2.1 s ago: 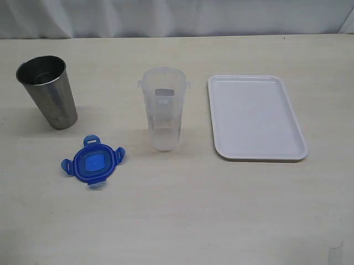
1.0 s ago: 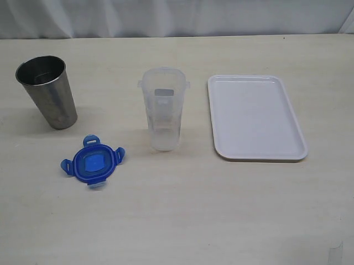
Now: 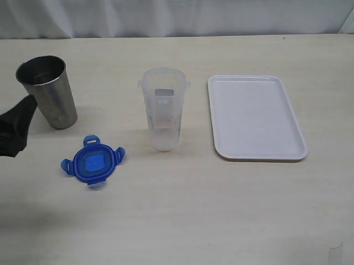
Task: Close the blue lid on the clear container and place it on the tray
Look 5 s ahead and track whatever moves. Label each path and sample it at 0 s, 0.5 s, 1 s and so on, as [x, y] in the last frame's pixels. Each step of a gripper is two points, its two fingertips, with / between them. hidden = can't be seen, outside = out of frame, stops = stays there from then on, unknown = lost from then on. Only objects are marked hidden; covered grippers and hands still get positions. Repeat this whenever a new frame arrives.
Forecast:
stainless steel cup: [49, 92] [49, 92] [49, 91] [50, 91] [50, 91] [50, 91] [50, 91] [51, 91] [54, 91] [60, 84] [72, 52]
robot's left gripper: outside/[32, 100] [13, 93]/[61, 105] [28, 84]/[71, 96] [33, 79]/[75, 90] [35, 72]/[76, 84] [35, 69]/[76, 80] [36, 70]/[77, 80] [40, 71]/[73, 79] [47, 72]/[78, 82] [56, 64]/[85, 75] [67, 29]/[97, 40]

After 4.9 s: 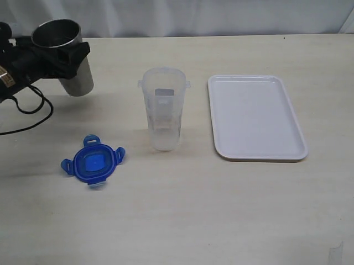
stainless steel cup: [64, 56] [104, 35] [133, 28] [144, 30] [154, 32] [157, 31] [158, 30] stops
robot's left gripper: [59, 36]/[89, 46] [102, 10]/[131, 25] [132, 1]/[160, 19] [149, 11]/[174, 35] [160, 13]/[180, 47] [162, 12]/[181, 49] [165, 8]/[181, 50] [165, 6]/[180, 49] [166, 4]/[181, 48] stops

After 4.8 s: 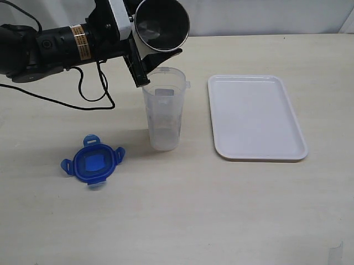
stainless steel cup: [160, 29] [161, 28] [161, 27] [162, 26] [163, 25] [163, 25] [163, 25] [162, 25] [160, 25] [158, 26] [151, 24]
robot's left gripper: [166, 4]/[181, 48] [167, 3]/[181, 49] [168, 2]/[180, 49] outside/[180, 47] outside/[179, 46] outside/[179, 44] outside/[179, 44] outside/[179, 44] outside/[177, 45] [164, 0]/[178, 45] [154, 3]/[174, 41]

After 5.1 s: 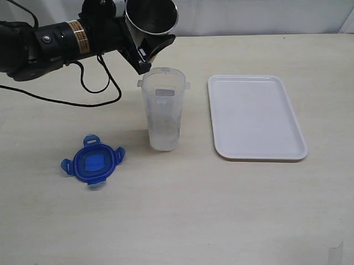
stainless steel cup: [149, 24] [121, 28] [72, 14] [25, 10] [32, 19] [68, 23] [84, 41] [82, 42] [81, 42] stops
robot's left gripper: [151, 1]/[174, 36] [114, 4]/[146, 18] outside outside [12, 3]/[45, 4] [62, 3]/[92, 8] [75, 21]/[103, 29] [73, 25]/[101, 31] [71, 33]/[101, 39] [69, 37]/[99, 43] [70, 48]/[99, 54]

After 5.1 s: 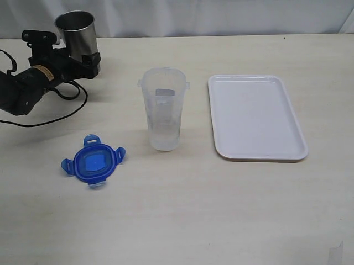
blue clip lid: [94, 162] [94, 162] [94, 162] [94, 162] [94, 162] [95, 162] [96, 161] [96, 161] [95, 162] [92, 162] [95, 153]
robot's left gripper: [70, 51]/[99, 56] [58, 50]/[85, 54] [43, 57]/[43, 57] [14, 105]/[14, 105] [32, 142]/[52, 140] [53, 166]/[73, 160] [64, 162]/[84, 157] [61, 168]/[81, 163] [68, 166]/[72, 165] [69, 165]/[70, 164] [74, 151]/[75, 151]

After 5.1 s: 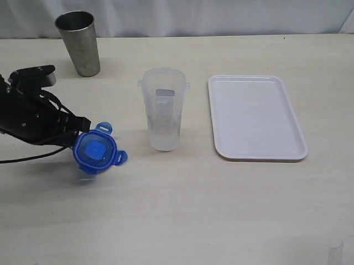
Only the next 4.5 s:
blue clip lid: [96, 150] [68, 88] [69, 49] [98, 24] [122, 8] [147, 13] [172, 28] [173, 38] [171, 47] [169, 48]
robot's left gripper: [73, 142]/[74, 142] [53, 81]/[54, 82] [54, 42]/[55, 43] [86, 1]/[87, 3] outside outside [163, 7]/[163, 9] [165, 20]/[166, 21] [154, 34]/[154, 35] [158, 36]/[159, 37]

